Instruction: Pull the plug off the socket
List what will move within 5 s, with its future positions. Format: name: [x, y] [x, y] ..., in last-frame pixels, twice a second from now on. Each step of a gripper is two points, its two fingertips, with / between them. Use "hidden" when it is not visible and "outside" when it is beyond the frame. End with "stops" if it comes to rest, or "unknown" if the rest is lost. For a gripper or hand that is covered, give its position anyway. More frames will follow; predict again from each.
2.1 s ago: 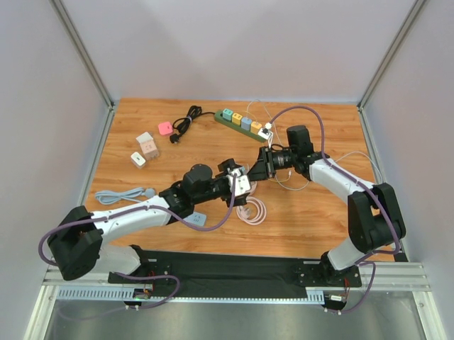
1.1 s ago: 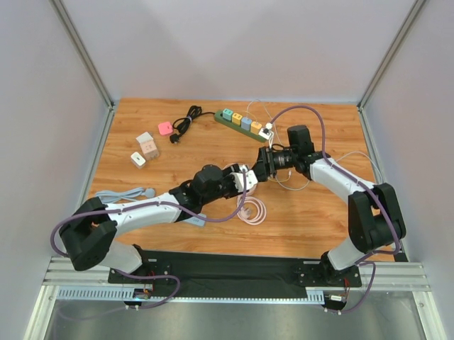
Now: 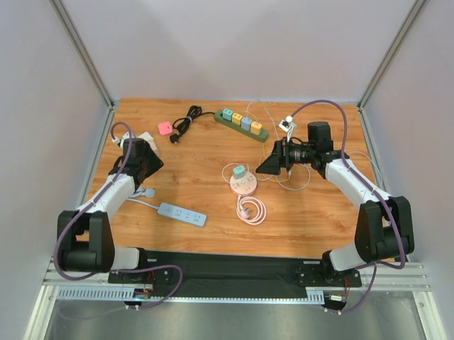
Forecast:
robot's left gripper: [153, 168]/[161, 161] [147, 177]/[155, 169] [140, 174]/[151, 164] [137, 165]/[153, 154] [143, 157]/[163, 151] [149, 169]/[168, 165] [151, 169]/[170, 166] [152, 169]/[171, 166] [154, 170]/[172, 166] [155, 170]/[173, 167] [171, 173]/[184, 169]
robot's right gripper: [256, 170]/[263, 165] [256, 170]/[263, 165] [256, 170]/[263, 165] [256, 173]/[264, 167] [249, 184]/[257, 168] [236, 175]/[245, 158] [241, 178]/[241, 157] [240, 179]/[237, 162] [240, 178]/[235, 167] [239, 176]/[237, 171] [241, 176]/[241, 171]

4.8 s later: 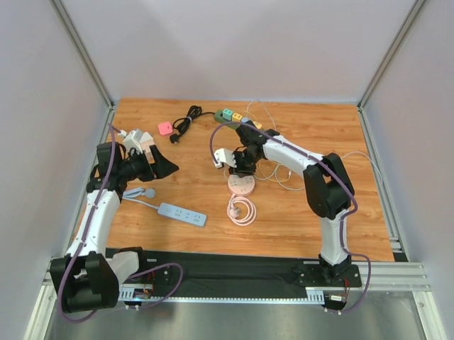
teal charger plug with white cable: hidden hidden [248, 180] [250, 177] [252, 177] hidden [263, 158] [258, 159] [251, 161] [241, 167] [242, 166]
robot's left gripper: [162, 170]/[177, 167] [198, 182]/[209, 182] [211, 191]/[223, 189] [228, 187]/[239, 185] [236, 186]/[239, 185] [235, 185]/[239, 183] [231, 188]/[237, 186] [220, 167]/[232, 171] [212, 150]/[226, 171] [230, 153]/[237, 179] [239, 156]/[246, 180]
robot's right gripper: [240, 177]/[239, 171] [244, 181]/[246, 177] [247, 183]/[250, 179] [246, 177]/[249, 173] [251, 178]/[254, 174] [250, 169]/[255, 165] [260, 162]/[264, 159] [256, 161]/[259, 158] [251, 160]/[253, 159] [238, 169]/[240, 168] [237, 168]/[239, 167]

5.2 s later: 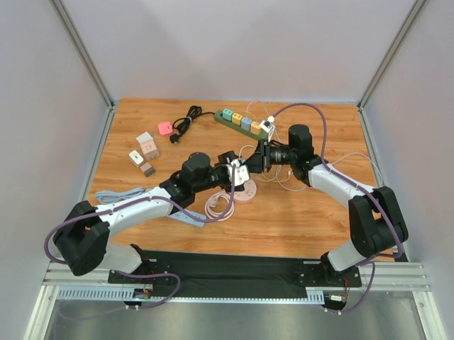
teal charger plug with white cable: [242, 165] hidden hidden hidden [163, 98] [152, 96] [151, 106] [153, 120] [151, 132] [156, 141] [168, 146]
robot's left gripper: [242, 157]/[248, 178] [242, 159]/[246, 171] [223, 159]/[229, 170] [196, 128]/[207, 138] [153, 83]/[170, 91] [152, 86]/[168, 94] [142, 93]/[159, 100] [160, 114]/[175, 121] [150, 122]/[165, 130] [160, 137]/[173, 144] [167, 139]/[179, 148]
robot's right gripper: [237, 169]/[239, 168] [237, 168]/[239, 167] [252, 163]/[259, 154] [265, 155]/[275, 144] [267, 152]/[276, 143] [242, 159]/[254, 141] [240, 135]/[240, 135] [211, 106]/[211, 106] [202, 114]/[202, 114] [201, 148]/[201, 148] [205, 177]/[205, 177]

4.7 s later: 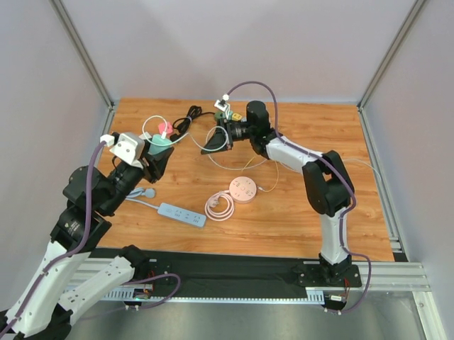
teal charger plug with white cable: [160, 144] [175, 148] [172, 147] [168, 145] [168, 146] [183, 154] [186, 153] [173, 144] [156, 142] [125, 141] [136, 147]
robot's left gripper: [161, 137]/[174, 145] [177, 142]/[189, 151] [192, 144]/[202, 153] [170, 134]/[182, 144] [168, 136]/[180, 146] [183, 149]/[194, 158] [190, 147]/[200, 156] [176, 136]/[188, 146] [164, 133]/[176, 144] [129, 131]/[145, 140] [139, 137]/[154, 146]
robot's right gripper: [201, 152]/[201, 152] [218, 159]/[218, 159] [226, 169]/[226, 169] [205, 175]/[205, 175] [208, 134]/[208, 133] [225, 173]/[228, 172] [242, 179]/[247, 169] [247, 187]/[250, 175] [236, 180]/[241, 170] [237, 176]/[238, 164] [241, 184]/[245, 170]

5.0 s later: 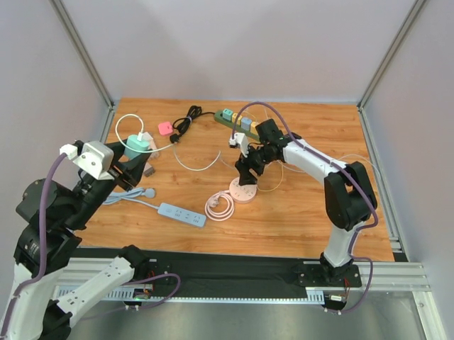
small brown-pink plug adapter: [147, 169] [147, 169] [147, 169] hidden [147, 169] [147, 169] [147, 169] [147, 169] [147, 169] [150, 171] [154, 175]
teal charger plug with white cable: [136, 147] [136, 148] [147, 151] [151, 154] hidden hidden hidden hidden hidden hidden [135, 149]
robot's left gripper: [138, 137]/[153, 146] [133, 136]/[149, 146] [160, 142]/[172, 152] [152, 146]/[166, 154] [139, 155]/[152, 154] [126, 161]/[135, 154] [128, 143]/[137, 137] [95, 135]/[101, 125] [86, 123]/[92, 112] [133, 152]/[139, 144] [135, 151]/[142, 144]
robot's right gripper: [240, 184]/[244, 170] [236, 174]/[238, 167] [230, 180]/[230, 180] [209, 167]/[209, 167] [170, 157]/[171, 157] [163, 158]/[177, 149] [195, 168]/[206, 150] [204, 180]/[210, 162] [221, 166]/[228, 146] [259, 174]/[265, 154] [260, 185]/[264, 166]

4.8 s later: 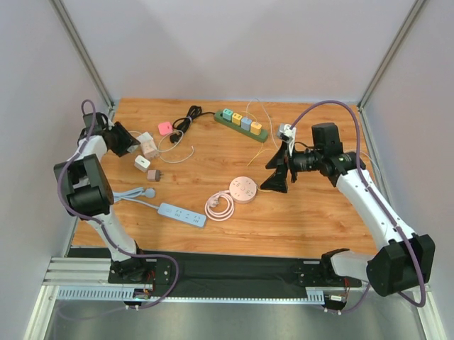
green power strip with coloured plugs: [241, 125] [241, 125] [241, 125] [241, 125] [241, 125] [241, 125] [241, 125] [241, 127] [243, 135] [226, 143] [231, 154]
robot's left gripper: [133, 149]/[139, 142] [131, 155]/[147, 143] [116, 139]/[136, 129] [129, 141]/[146, 134] [174, 150]/[193, 152] [164, 169]/[185, 174] [162, 171]/[184, 175] [162, 171]/[184, 175] [164, 172]/[185, 176] [164, 173]/[185, 177] [167, 173]/[187, 178]
robot's right gripper: [260, 186]/[265, 167] [262, 182]/[266, 164] [265, 183]/[269, 163] [267, 183]/[273, 162] [270, 170]/[282, 153] [258, 131]/[270, 118] [252, 130]/[260, 121] [254, 133]/[257, 130] [253, 144]/[257, 141] [233, 151]/[237, 149] [240, 165]/[245, 163]

